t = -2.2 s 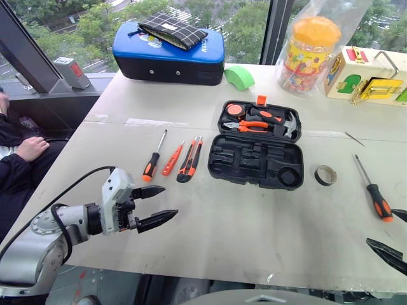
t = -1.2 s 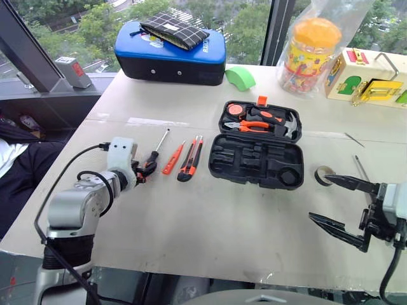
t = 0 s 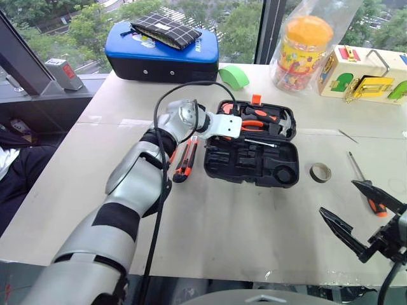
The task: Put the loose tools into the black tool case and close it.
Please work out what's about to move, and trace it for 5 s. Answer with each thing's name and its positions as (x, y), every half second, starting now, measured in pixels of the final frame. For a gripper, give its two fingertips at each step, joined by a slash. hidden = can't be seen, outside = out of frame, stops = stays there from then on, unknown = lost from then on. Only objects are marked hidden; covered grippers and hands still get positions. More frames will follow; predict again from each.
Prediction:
Phillips screwdriver: (369, 187) (369, 187) (369, 187) (369, 187) (369, 187) (369, 187) (369, 187) (369, 187) (358, 156) (330, 144) (294, 151)
left gripper: (233, 137)/(231, 142) (232, 135)/(230, 144) (245, 132)/(243, 138) (243, 142)/(242, 146) (239, 145)/(238, 149) (241, 154)/(240, 167) (243, 165)/(244, 189) (246, 175)/(247, 210) (234, 161)/(243, 192) (219, 158)/(231, 186) (201, 163)/(214, 190)
right gripper: (351, 181)/(320, 208) (351, 177)/(319, 205) (348, 175)/(317, 202) (348, 178)/(316, 204) (343, 177)/(311, 203) (350, 179)/(324, 199) (361, 181)/(342, 195) (371, 184)/(360, 191) (359, 155)/(351, 162) (336, 143)/(331, 150) (305, 149)/(303, 156)

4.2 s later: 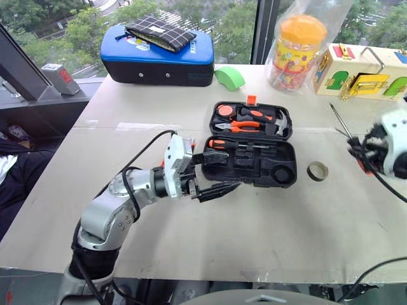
Phillips screwdriver: (352, 140) (316, 147) (279, 153) (264, 157) stops
orange voltage tester pen: (170, 159) (170, 159) (170, 159) (170, 159) (170, 159) (170, 159) (166, 155) (195, 128) (225, 144) (235, 157) (234, 157)
left gripper: (229, 154)/(241, 183) (212, 160)/(224, 187) (194, 166)/(207, 191) (190, 167)/(202, 195) (187, 169)/(199, 196) (156, 161)/(178, 170) (157, 159)/(168, 162) (187, 133)/(193, 138) (214, 143)/(215, 149) (222, 148)/(222, 157) (223, 144)/(222, 149)
right gripper: (355, 140)/(348, 146) (324, 145)/(320, 153) (292, 151)/(291, 159) (270, 139)/(268, 149) (264, 151)/(263, 156) (269, 156)/(261, 181) (278, 165)/(269, 200) (301, 167)/(284, 200) (316, 173)/(293, 205) (323, 175)/(297, 206) (323, 173)/(296, 204)

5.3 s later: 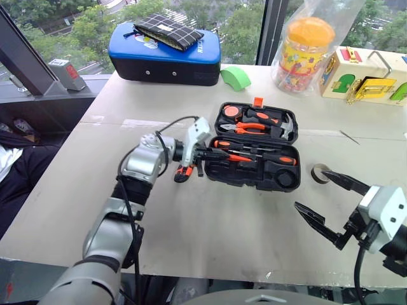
orange and black utility knife: (189, 159) (189, 159) (189, 159) (189, 159) (189, 159) (200, 149) (211, 133) (232, 151) (240, 168) (240, 172) (243, 176)
left gripper: (229, 154)/(228, 158) (233, 147)/(233, 151) (230, 145)/(231, 148) (204, 150)/(214, 151) (179, 155)/(197, 153) (187, 152)/(201, 153) (204, 135)/(212, 145) (224, 147)/(223, 161) (231, 160)/(227, 173) (234, 162)/(232, 170) (239, 165)/(238, 169)
right gripper: (321, 172)/(294, 203) (322, 174)/(295, 203) (322, 174)/(295, 203) (317, 171)/(292, 202) (312, 168)/(289, 200) (312, 169)/(290, 201) (317, 172)/(295, 203) (328, 175)/(307, 208) (339, 179)/(317, 215) (336, 179)/(313, 214) (332, 176)/(309, 209)

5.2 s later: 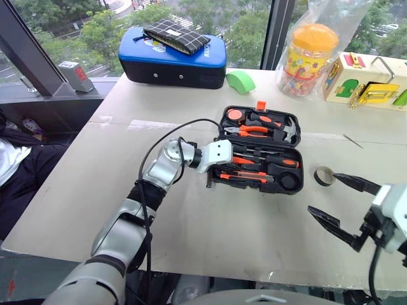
flathead screwdriver: (244, 147) (244, 147) (244, 147) (244, 147) (244, 147) (244, 147) (243, 149) (239, 155) (234, 161) (237, 182) (237, 187)
Phillips screwdriver: (265, 158) (265, 158) (265, 158) (265, 158) (265, 158) (265, 158) (264, 159) (260, 167) (257, 174) (263, 192) (263, 196)
orange voltage tester pen: (233, 159) (233, 159) (233, 159) (233, 159) (233, 159) (233, 159) (232, 160) (227, 167) (222, 173) (228, 198) (229, 204)
orange and black utility knife: (244, 176) (242, 176) (241, 175) (240, 175) (240, 175) (240, 175) (239, 177) (234, 184) (229, 192) (239, 218) (240, 224)
black tape roll: (324, 175) (324, 175) (324, 175) (304, 177) (288, 179) (287, 180) (285, 181) (281, 192) (277, 202) (291, 217) (294, 220)
black tool case: (254, 148) (254, 148) (254, 148) (254, 148) (254, 148) (254, 148) (254, 149) (250, 156) (246, 163) (252, 181) (252, 185)
left gripper: (240, 166)/(240, 170) (238, 167)/(241, 177) (236, 168)/(243, 185) (229, 175)/(234, 194) (222, 178)/(227, 197) (219, 162)/(225, 176) (216, 128)/(217, 132) (215, 128)/(215, 132) (214, 128)/(213, 133) (208, 148)/(207, 152) (205, 149)/(205, 153)
right gripper: (332, 175)/(308, 207) (327, 171)/(311, 193) (322, 168)/(315, 179) (303, 170)/(297, 181) (287, 172)/(281, 185) (284, 165)/(280, 176) (289, 134)/(289, 138) (290, 136)/(290, 140) (292, 139)/(292, 143) (289, 146)/(289, 150) (280, 150)/(280, 153)

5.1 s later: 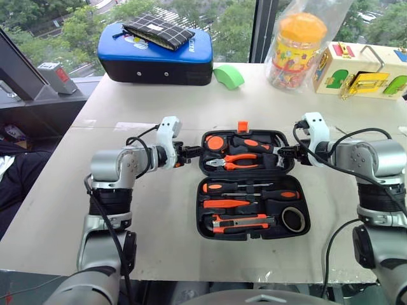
flathead screwdriver: (237, 187) (237, 187) (237, 187) (236, 173) (236, 159) (238, 153) hidden hidden hidden hidden hidden
Phillips screwdriver: (263, 196) (263, 196) (263, 196) (261, 182) (259, 169) (259, 163) hidden hidden hidden hidden hidden
orange voltage tester pen: (228, 204) (228, 204) (228, 204) (228, 188) (227, 173) (228, 165) hidden hidden hidden hidden hidden
orange and black utility knife: (240, 224) (240, 224) (240, 224) (238, 206) (236, 189) (236, 181) hidden hidden hidden hidden hidden
black tape roll: (293, 220) (293, 220) (293, 220) (289, 205) (284, 191) (283, 184) hidden hidden hidden hidden hidden
black tool case: (251, 185) (251, 185) (251, 185) (251, 168) (251, 150) (251, 150) (247, 157) (245, 158) (250, 152) stops
left gripper: (205, 149)/(205, 152) (204, 147)/(204, 151) (207, 152)/(207, 156) (206, 138)/(206, 142) (205, 124)/(206, 128) (205, 134)/(206, 137) (208, 155)/(208, 159) (213, 168)/(213, 171) (225, 159)/(224, 163) (228, 162)/(228, 165) (228, 162)/(227, 165)
right gripper: (278, 150)/(278, 154) (283, 147)/(283, 151) (283, 146)/(283, 150) (289, 136)/(289, 139) (296, 125)/(295, 129) (297, 140)/(297, 144) (287, 166)/(286, 169) (280, 174)/(279, 178) (278, 176)/(277, 180) (262, 177)/(261, 180) (257, 173)/(256, 176)

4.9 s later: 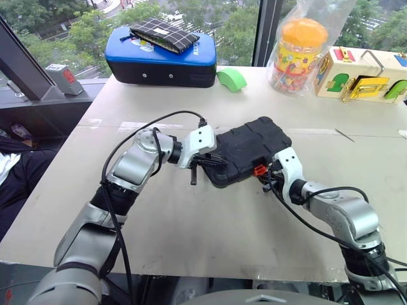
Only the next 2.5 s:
left gripper: (228, 161)/(227, 165) (230, 166)/(229, 169) (234, 168)/(234, 171) (238, 167)/(238, 171) (241, 167)/(240, 170) (242, 167)/(242, 170)
right gripper: (257, 173)/(256, 177) (260, 172)/(258, 176) (258, 175)/(256, 178) (258, 175)/(257, 178) (260, 162)/(258, 165) (259, 155)/(257, 159)

